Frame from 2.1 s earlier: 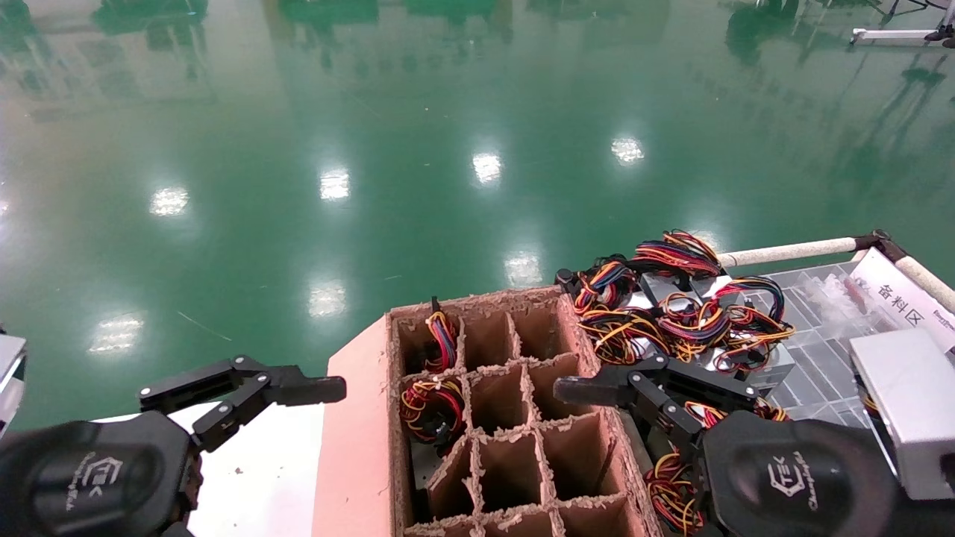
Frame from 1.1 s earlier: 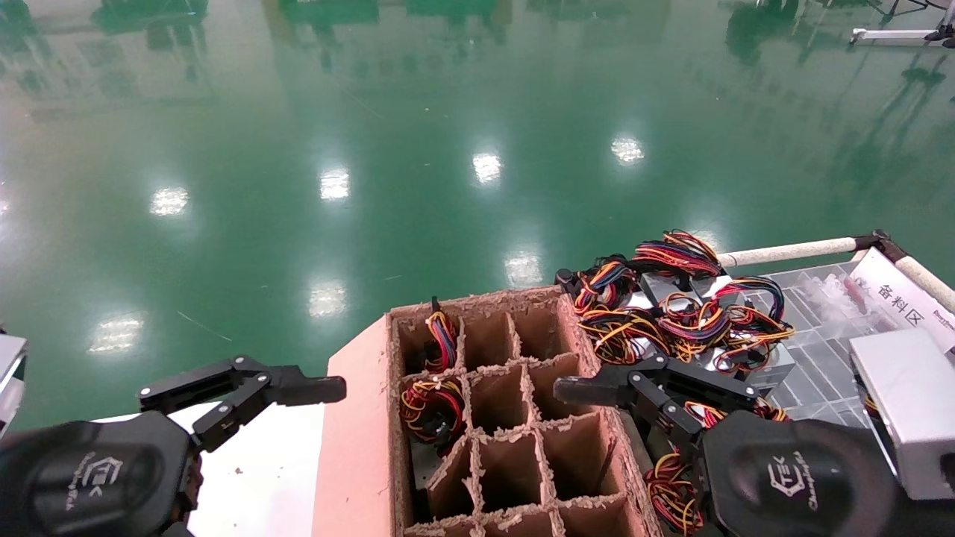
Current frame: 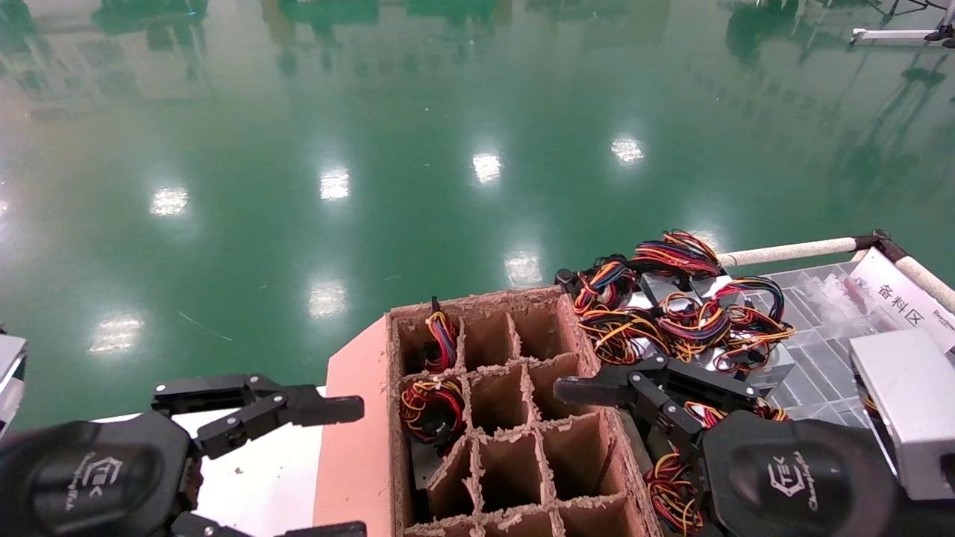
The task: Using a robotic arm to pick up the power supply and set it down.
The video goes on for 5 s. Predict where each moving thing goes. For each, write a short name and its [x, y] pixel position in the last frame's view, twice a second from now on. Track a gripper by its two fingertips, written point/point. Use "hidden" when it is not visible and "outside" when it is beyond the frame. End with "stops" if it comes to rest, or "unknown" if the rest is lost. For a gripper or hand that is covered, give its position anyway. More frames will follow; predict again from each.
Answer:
grey power supply with coloured cables: [434, 434] [434, 434] [434, 434] [434, 434] [434, 434] [435, 433] [436, 421] [446, 363] [539, 248] [725, 192] [835, 248]
left gripper: [363, 407]/[366, 531] [371, 438]/[373, 492] [373, 454]/[374, 473] [373, 453]/[374, 474] [369, 431]/[372, 500] [360, 405]/[360, 529] [348, 391]/[343, 536] stops
right gripper: [555, 389]/[555, 536] [526, 351]/[504, 472] [468, 342]/[443, 431] [433, 354]/[415, 428] [423, 368]/[413, 416] [423, 376]/[419, 400] [430, 356]/[425, 371] [452, 256]/[447, 271] [560, 103]/[555, 121] [759, 31]/[753, 52] [879, 82]/[872, 100]

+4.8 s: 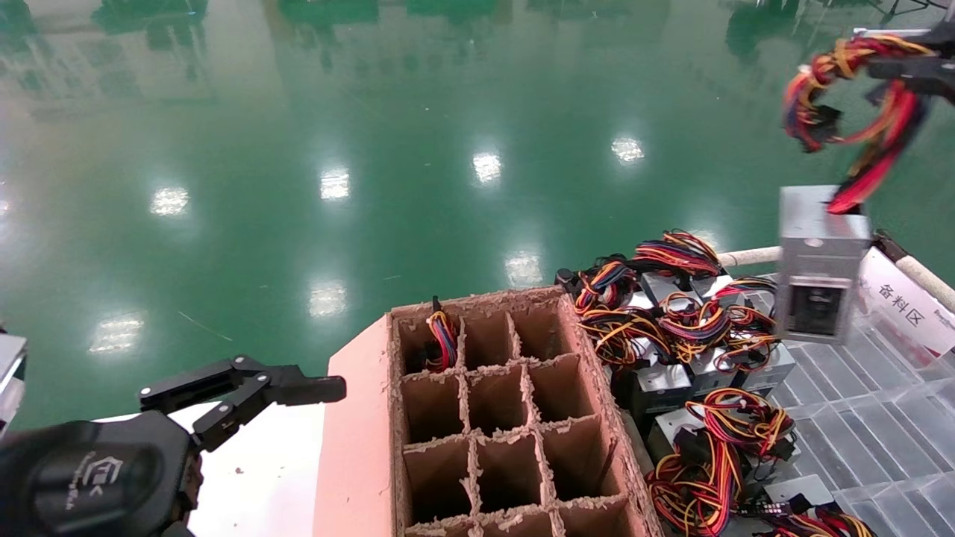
grey power supply with coloured cables: [830, 224] [843, 283] [856, 343] [846, 371] [822, 377] [818, 383] [828, 391] [844, 401] [849, 418] [839, 421] [828, 423]
right gripper: [873, 48]/[867, 67] [887, 132]/[881, 150] [902, 217]/[894, 232] [891, 260]/[883, 274] [863, 274]/[856, 288] [858, 287]/[851, 300] [884, 305]/[876, 318] [928, 322]/[920, 336] [925, 338]/[918, 352] [897, 338]/[889, 352] [887, 332]/[864, 355]

